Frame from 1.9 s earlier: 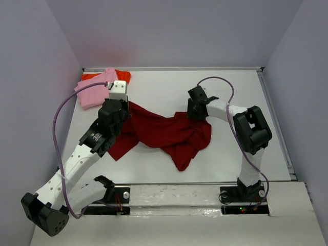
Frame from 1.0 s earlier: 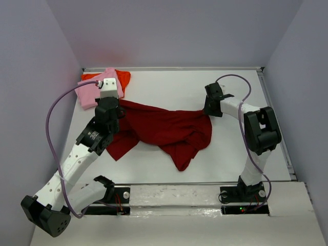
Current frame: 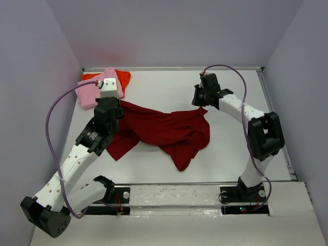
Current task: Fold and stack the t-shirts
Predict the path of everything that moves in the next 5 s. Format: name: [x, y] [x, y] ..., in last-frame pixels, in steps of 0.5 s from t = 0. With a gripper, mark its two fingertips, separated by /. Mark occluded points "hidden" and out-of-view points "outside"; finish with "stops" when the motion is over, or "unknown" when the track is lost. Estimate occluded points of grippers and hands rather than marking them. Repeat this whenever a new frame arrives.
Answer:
dark red t-shirt: [158, 131] [158, 131] [159, 131] [159, 130] [159, 129] [159, 129] [154, 133] [149, 134] stops
left gripper: [118, 101]/[120, 101] [118, 101]/[120, 101] [118, 101]/[120, 101] [118, 101]/[119, 101] [117, 101]/[118, 101] [116, 100]/[117, 100] [112, 103]/[114, 103] [113, 105]/[114, 105] [116, 103]/[118, 103] [119, 101]/[120, 101] [120, 102]/[121, 102]
right gripper: [193, 104]/[196, 105] [192, 111]/[197, 113] [193, 111]/[201, 113] [195, 110]/[205, 113] [197, 110]/[209, 113] [201, 109]/[214, 113] [208, 110]/[221, 113] [206, 109]/[219, 111] [195, 110]/[207, 112] [189, 109]/[201, 111] [184, 112]/[191, 113]

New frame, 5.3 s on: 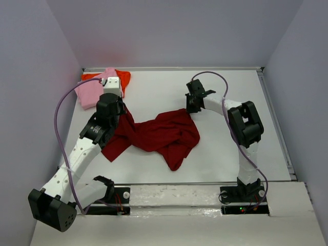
dark red t-shirt: [152, 134] [153, 133] [159, 125] [166, 112] [167, 114] [180, 117] [180, 121] [177, 112] [180, 69] [176, 87] [172, 105]
left gripper: [120, 103]/[122, 103] [119, 104]/[121, 104] [109, 99]/[111, 99] [82, 87]/[85, 88] [64, 94]/[67, 95] [50, 101]/[54, 103] [89, 74]/[92, 75] [110, 61]/[113, 62] [66, 84]/[69, 86] [84, 81]/[87, 82] [103, 77]/[106, 78]
right gripper: [187, 111]/[189, 112] [192, 108]/[194, 109] [212, 94]/[214, 94] [245, 75]/[248, 73] [272, 64]/[275, 61] [309, 70]/[312, 67] [262, 50]/[265, 48] [234, 45]/[236, 44] [284, 49]/[288, 46] [260, 55]/[263, 53] [237, 60]/[239, 59]

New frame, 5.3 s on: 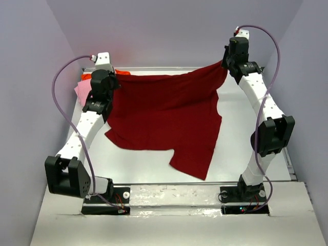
dark red t-shirt: [170, 116] [169, 117] [169, 119] [168, 120] [165, 113] [183, 124] [193, 123] [177, 101] [205, 105] [207, 115] [180, 122]
left gripper: [115, 75]/[117, 75] [118, 80]/[120, 80] [121, 85]/[123, 85] [117, 90]/[119, 91] [84, 97]/[87, 98] [74, 102]/[78, 104] [82, 94]/[86, 96] [94, 78]/[97, 79] [87, 90]/[91, 92] [91, 75]/[94, 77] [112, 67]/[114, 68]
right gripper: [222, 64]/[224, 63] [218, 73]/[221, 72] [216, 84]/[218, 85] [219, 92]/[222, 92] [244, 91]/[246, 90] [282, 71]/[285, 68] [288, 41]/[292, 39] [253, 25]/[256, 23] outside [289, 17]/[293, 14] [237, 45]/[240, 44]

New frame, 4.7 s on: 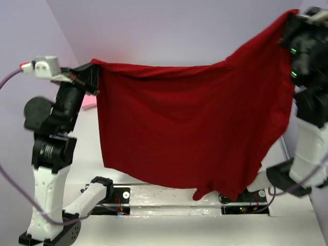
dark red t-shirt: [197, 118] [171, 124] [168, 116] [167, 117] [167, 119] [167, 121] stops
left gripper: [94, 64]/[97, 65] [121, 69]/[123, 70] [124, 81]/[126, 81] [120, 77]/[122, 77] [120, 83]/[122, 83] [119, 89]/[121, 89] [116, 94]/[121, 95] [112, 102]/[124, 106] [121, 115]/[133, 115] [129, 123]/[141, 122] [134, 126]/[146, 124]
right gripper: [289, 17]/[293, 14] [210, 60]/[212, 59] [211, 78]/[213, 78] [214, 80]/[216, 80] [212, 87]/[214, 87] [211, 93]/[213, 94] [208, 101]/[214, 103] [202, 110]/[214, 113] [192, 122]/[205, 124] [186, 130]/[199, 133] [191, 131]/[203, 135]

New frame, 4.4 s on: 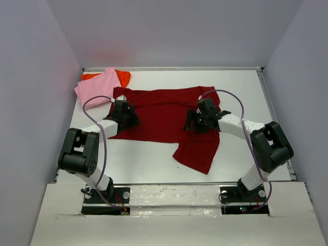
dark red t-shirt: [167, 121] [169, 122] [170, 122] [170, 122] [171, 122] [176, 124] [180, 125] stops
left gripper: [128, 123]/[140, 122] [133, 126]/[145, 124] [136, 126]/[147, 124] [128, 117]/[140, 115] [115, 103]/[128, 101] [113, 107]/[126, 104] [114, 110]/[126, 108] [119, 113]/[132, 111] [123, 119]/[136, 116] [123, 117]/[135, 114] [121, 116]/[133, 113]
right gripper: [186, 130]/[198, 132] [190, 131]/[202, 135] [195, 131]/[208, 136] [200, 128]/[213, 134] [196, 124]/[208, 129] [204, 122]/[216, 128] [208, 122]/[220, 127] [202, 127]/[215, 131] [207, 151]/[220, 155] [210, 162]/[222, 170] [209, 166]/[222, 175]

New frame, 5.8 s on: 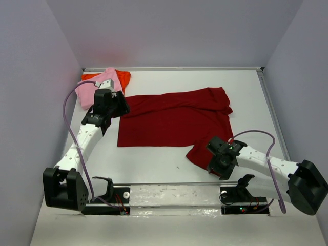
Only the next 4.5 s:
left gripper: [118, 115]/[130, 112] [118, 115]/[130, 111] [118, 115]/[130, 111] [118, 115]/[130, 111] [118, 115]/[129, 111] [118, 115]/[130, 111] [118, 115]/[130, 111] [118, 115]/[130, 111] [119, 116]/[130, 113] [121, 130]/[132, 126]
right gripper: [208, 170]/[220, 178] [213, 174]/[217, 177] [211, 169]/[219, 175] [211, 171]/[219, 177] [210, 170]/[220, 176] [212, 172]/[220, 177] [215, 175]/[218, 176] [211, 160]/[214, 161] [206, 145]/[209, 147] [206, 134]/[209, 136]

